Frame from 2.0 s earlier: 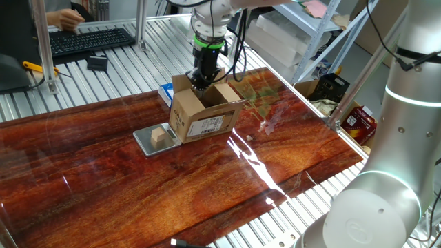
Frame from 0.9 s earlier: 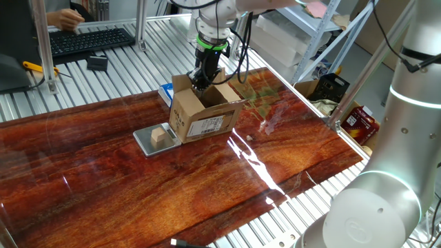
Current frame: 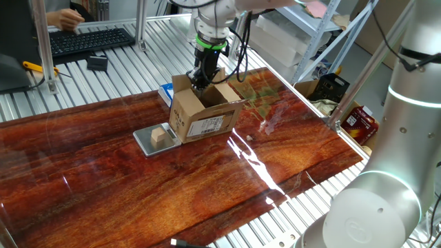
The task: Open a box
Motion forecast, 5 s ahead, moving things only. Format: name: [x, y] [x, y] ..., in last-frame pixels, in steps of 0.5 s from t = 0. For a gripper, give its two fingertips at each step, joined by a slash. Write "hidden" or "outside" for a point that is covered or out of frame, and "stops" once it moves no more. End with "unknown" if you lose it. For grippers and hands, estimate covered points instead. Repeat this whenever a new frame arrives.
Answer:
gripper: [198, 95]/[198, 95] [205, 96]/[205, 96] [205, 101]/[205, 101] [204, 104]/[204, 104] [204, 104]/[204, 104] [203, 105]/[203, 105] [203, 106]/[203, 106] [202, 106]/[202, 106] [201, 104]/[201, 104] stops

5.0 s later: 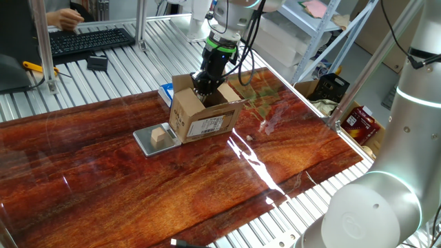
gripper: [199, 103]/[199, 103] [200, 104]/[200, 104] [199, 103]/[199, 103] [198, 105]/[198, 105] [196, 106]/[196, 106] [194, 106]/[194, 106] [193, 105]/[193, 105] [191, 103]/[191, 103] [191, 101]/[191, 101] [188, 100]/[188, 100] [184, 99]/[184, 99]

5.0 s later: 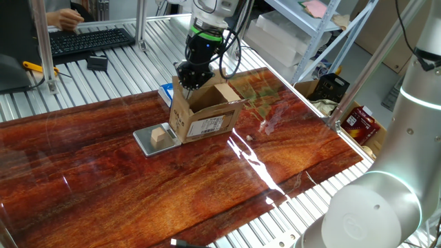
gripper: [184, 99]/[184, 99] [180, 100]/[180, 100] [174, 103]/[174, 103] [172, 106]/[172, 106] [169, 108]/[169, 108] [168, 110]/[168, 110] [171, 107]/[171, 107] [173, 101]/[173, 101] [177, 97]/[177, 97] [184, 96]/[184, 96] [191, 97]/[191, 97]

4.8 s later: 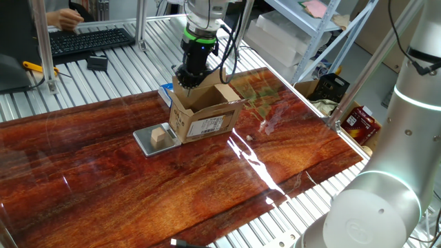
gripper: [186, 96]/[186, 96] [194, 98]/[194, 98] [197, 100]/[197, 100] [198, 103]/[198, 103] [198, 105]/[198, 105] [200, 107]/[200, 107] [201, 108]/[201, 108] [201, 107]/[201, 107] [203, 105]/[203, 105] [205, 103]/[205, 103] [207, 99]/[207, 99]

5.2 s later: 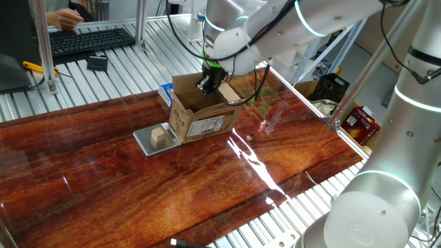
gripper: [208, 96]/[208, 96] [211, 92]/[211, 92] [213, 89]/[213, 89] [214, 88]/[214, 88] [216, 85]/[216, 85] [217, 83]/[217, 83] [219, 82]/[219, 82] [221, 82]/[221, 82] [221, 82]/[221, 82] [215, 83]/[215, 83] [207, 89]/[207, 89]

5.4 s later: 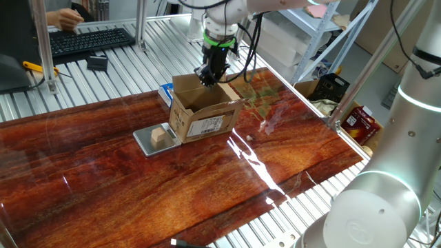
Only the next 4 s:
gripper: [207, 92]/[207, 92] [208, 97]/[208, 97] [207, 101]/[207, 101] [207, 104]/[207, 104] [208, 101]/[208, 101] [212, 95]/[212, 95] [215, 89]/[215, 89] stops

